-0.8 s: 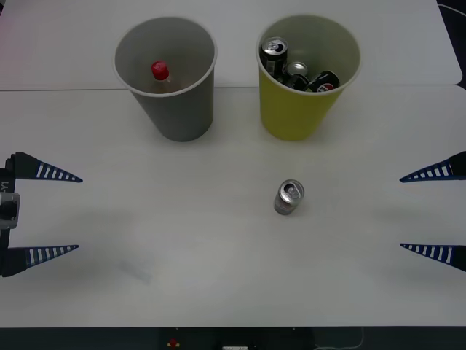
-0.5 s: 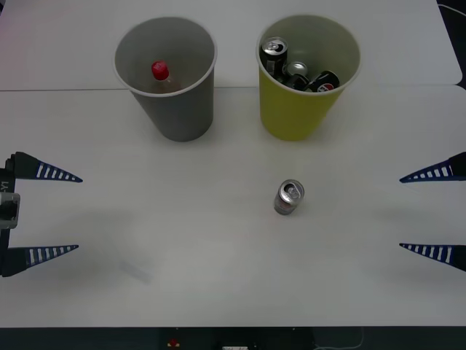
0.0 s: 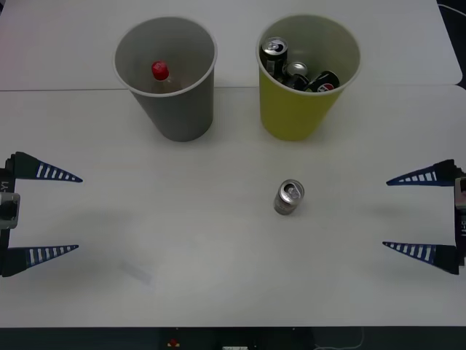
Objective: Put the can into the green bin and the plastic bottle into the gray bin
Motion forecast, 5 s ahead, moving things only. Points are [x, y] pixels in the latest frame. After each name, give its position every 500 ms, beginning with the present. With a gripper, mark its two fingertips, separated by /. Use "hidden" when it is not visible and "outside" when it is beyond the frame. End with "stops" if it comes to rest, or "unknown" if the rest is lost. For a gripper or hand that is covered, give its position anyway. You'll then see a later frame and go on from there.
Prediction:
black Pepsi can: [289, 197] [289, 197] [289, 197] [289, 197] [289, 197] [289, 197] [288, 196] [291, 192] [302, 185] [324, 145] [349, 93]
robot's right gripper: [387, 241]/[390, 185] [364, 234]/[372, 183] [340, 225]/[352, 180] [309, 219]/[324, 178] [280, 215]/[296, 177] [269, 207]/[281, 181] [274, 196]/[275, 193] [276, 195]/[277, 192] [285, 187]/[286, 185] [303, 160]/[304, 158] [330, 98]/[331, 97]

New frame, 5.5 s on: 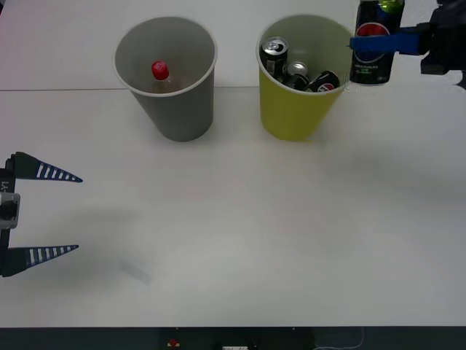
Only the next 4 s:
black Pepsi can: [376, 38] [353, 24] [331, 23] [311, 49] [293, 74] stops
black soda can: [275, 60] [275, 60] [275, 60] [276, 57] [288, 54] [301, 55] stops
robot's right gripper: [354, 36]/[356, 35] [342, 16]/[345, 15] [317, 14]/[319, 13] [304, 19]/[333, 3] [316, 37]/[341, 9] [328, 111]/[343, 62] [347, 180]/[353, 120] [360, 221]/[360, 158] [356, 229]/[359, 168]

